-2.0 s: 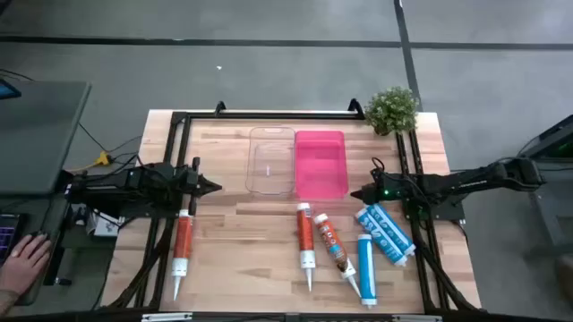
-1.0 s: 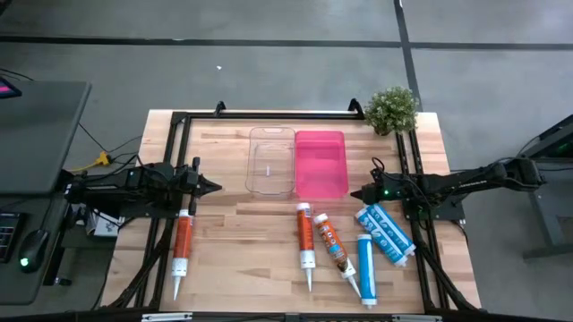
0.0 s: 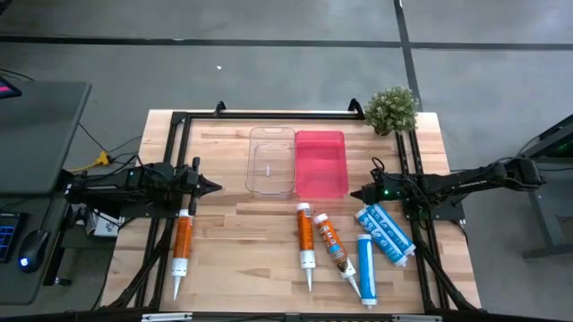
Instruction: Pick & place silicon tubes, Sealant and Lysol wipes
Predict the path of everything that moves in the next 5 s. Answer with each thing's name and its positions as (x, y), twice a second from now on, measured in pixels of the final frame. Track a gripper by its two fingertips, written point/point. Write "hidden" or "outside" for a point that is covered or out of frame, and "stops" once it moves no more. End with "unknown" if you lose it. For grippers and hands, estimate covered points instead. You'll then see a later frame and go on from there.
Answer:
robot's left gripper: (221, 188)/(221, 188) (222, 190)/(222, 190) (223, 182)/(223, 182) (220, 174)/(220, 174) (201, 179)/(201, 179) (205, 204)/(205, 204) (191, 223)/(191, 223) (179, 226)/(190, 225) (168, 235)/(187, 234) (174, 238)/(191, 237) (183, 241)/(196, 241)

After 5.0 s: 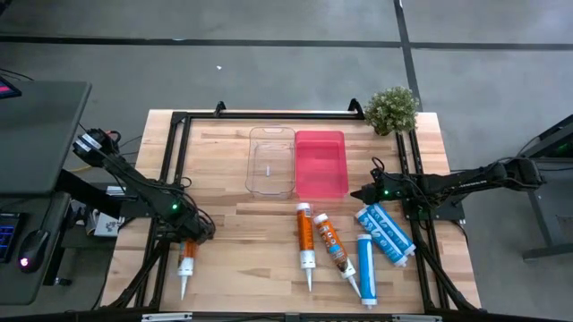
orange sealant tube with white nozzle: (188, 248) (192, 249) (213, 232) (232, 197) (250, 159) (278, 146) (282, 147) (280, 129) (281, 126) (281, 123) (281, 121)
robot's left gripper: (183, 241)/(196, 241) (189, 243)/(200, 244) (215, 226)/(223, 224) (235, 192)/(237, 188) (258, 151)/(254, 147) (287, 137)/(276, 133) (290, 137)/(280, 133) (284, 121)/(275, 117) (279, 118)/(271, 113) stops
robot's right gripper: (350, 194)/(351, 194) (350, 194)/(351, 194) (350, 194)/(351, 194) (350, 194)/(351, 194) (350, 194)/(351, 194) (350, 194)/(351, 194) (350, 194)/(351, 194) (350, 193)/(351, 193) (345, 183)/(345, 183) (335, 162)/(335, 162) (304, 149)/(305, 148)

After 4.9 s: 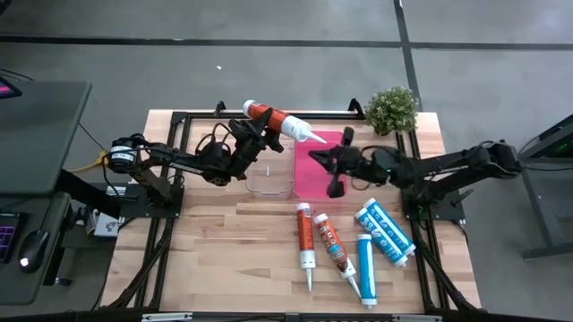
orange sealant tube with white nozzle: (281, 121) (281, 121) (281, 121) (280, 120) (279, 119) (282, 118) (286, 117) (292, 120) (294, 113) (279, 120) (261, 131)
robot's left gripper: (281, 114)/(272, 109) (281, 114)/(272, 109) (281, 114)/(272, 109) (281, 114)/(272, 109) (285, 115)/(275, 109) (287, 115)/(277, 109) (295, 119)/(281, 109) (299, 129)/(286, 117) (278, 146)/(260, 145) (238, 141)/(212, 152) (215, 147)/(185, 163)
robot's right gripper: (307, 153)/(307, 152) (306, 141)/(307, 140) (301, 144)/(310, 127) (277, 133)/(289, 111) (272, 135)/(282, 110) (275, 128)/(282, 110) (279, 121)/(286, 105) (285, 116)/(293, 103) (290, 106)/(297, 94) (272, 126)/(277, 116) (252, 135)/(256, 125)

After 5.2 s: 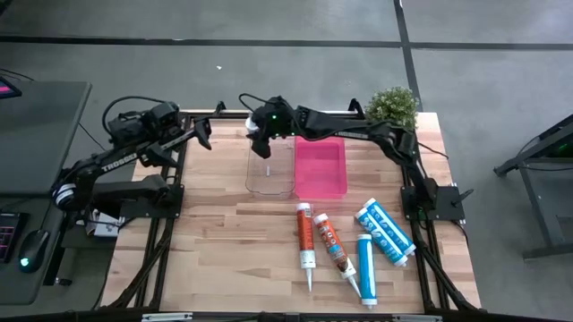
robot's right gripper: (248, 134)/(252, 124) (249, 134)/(255, 125) (251, 137)/(257, 128) (252, 142)/(263, 128) (252, 144)/(262, 129) (266, 147)/(277, 132) (293, 166)/(303, 148) (311, 227)/(307, 204) (320, 237)/(304, 222) (320, 246)/(301, 239) (316, 250)/(297, 245)

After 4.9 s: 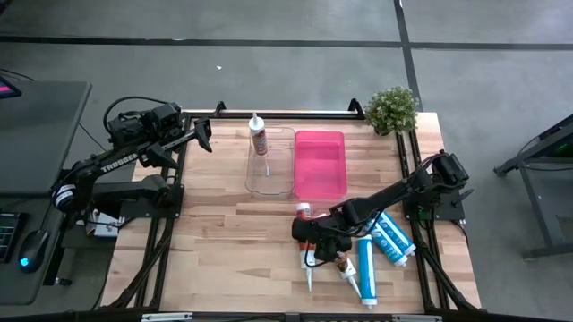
orange sealant tube with white nozzle: (306, 241) (306, 241) (308, 241) (312, 241) (309, 241) (298, 236) (264, 218) (250, 189) (262, 160) (276, 146) (268, 147)
orange sealant tube with white nozzle: (336, 250) (336, 250) (339, 250) (348, 248) stops
robot's right gripper: (317, 249)/(298, 244) (315, 250)/(298, 246) (316, 251)/(300, 245) (318, 252)/(306, 246) (311, 249)/(301, 243) (296, 247)/(286, 239) (254, 235)/(249, 221) (237, 189)/(239, 175) (255, 161)/(261, 150) (267, 146)/(274, 137) (261, 149)/(267, 140)

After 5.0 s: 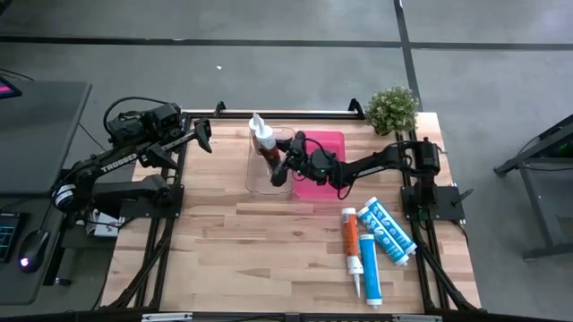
orange sealant tube with white nozzle: (268, 147) (268, 147) (268, 148) (268, 149) (267, 151) (267, 151) (268, 150) (269, 143) (262, 136) (262, 139) (262, 141)
robot's left gripper: (210, 152)/(179, 168) (222, 149)/(192, 161) (233, 148)/(208, 153) (235, 145)/(211, 150) (239, 142)/(216, 149) (240, 141)/(218, 147) (246, 141)/(231, 148) (256, 131)/(252, 143) stops

